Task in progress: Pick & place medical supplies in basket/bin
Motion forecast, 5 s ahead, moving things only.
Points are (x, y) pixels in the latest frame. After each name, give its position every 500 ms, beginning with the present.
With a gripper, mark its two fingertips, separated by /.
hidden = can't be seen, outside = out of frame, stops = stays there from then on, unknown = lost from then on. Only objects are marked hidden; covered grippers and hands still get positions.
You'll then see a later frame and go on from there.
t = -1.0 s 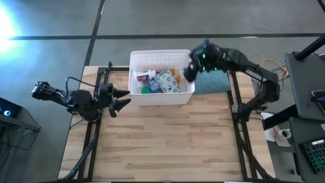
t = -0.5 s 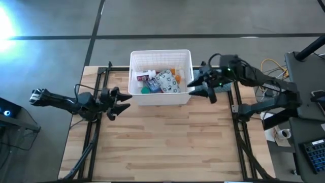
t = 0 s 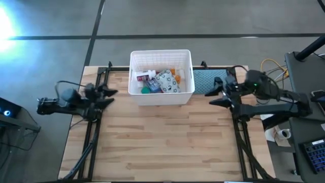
robot's left gripper: (123, 94)/(121, 101) (123, 96)/(122, 101) (123, 98)/(122, 104) (126, 100)/(125, 106) (128, 103)/(127, 109) (128, 103)/(127, 109) (130, 105)/(131, 111) (132, 108)/(133, 113) stops
robot's right gripper: (208, 102)/(204, 96) (216, 115)/(210, 109) (212, 109)/(208, 103) (208, 113)/(205, 106) (207, 113)/(204, 107) (209, 113)/(206, 107) (209, 113)/(207, 106) (208, 113)/(206, 106) (208, 113)/(206, 106) (210, 118)/(206, 111) (210, 118)/(206, 111)

